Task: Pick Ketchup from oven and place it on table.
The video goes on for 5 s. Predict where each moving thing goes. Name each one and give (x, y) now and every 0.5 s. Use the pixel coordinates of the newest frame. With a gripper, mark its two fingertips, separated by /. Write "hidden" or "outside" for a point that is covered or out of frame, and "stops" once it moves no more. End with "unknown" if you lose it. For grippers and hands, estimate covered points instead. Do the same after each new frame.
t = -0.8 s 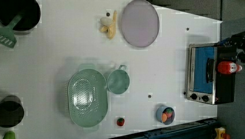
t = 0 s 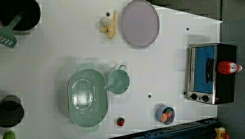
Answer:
red ketchup bottle: (229, 68) (229, 68) (229, 68) (229, 68) (229, 69) (231, 68) (237, 67) (238, 65) (221, 60) (204, 54) (182, 62)
black robot gripper: outside outside outside (238, 62)/(238, 80) (232, 61)/(231, 79) (230, 61)/(231, 77) outside outside outside (188, 60)/(204, 69) (173, 67)/(186, 75)

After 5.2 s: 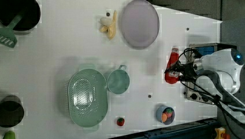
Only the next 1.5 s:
red ketchup bottle: (173, 67) (165, 69) (162, 70) (162, 70)
black robot gripper: (165, 72)/(176, 79) (160, 70)/(170, 79) (166, 67)/(177, 78) outside

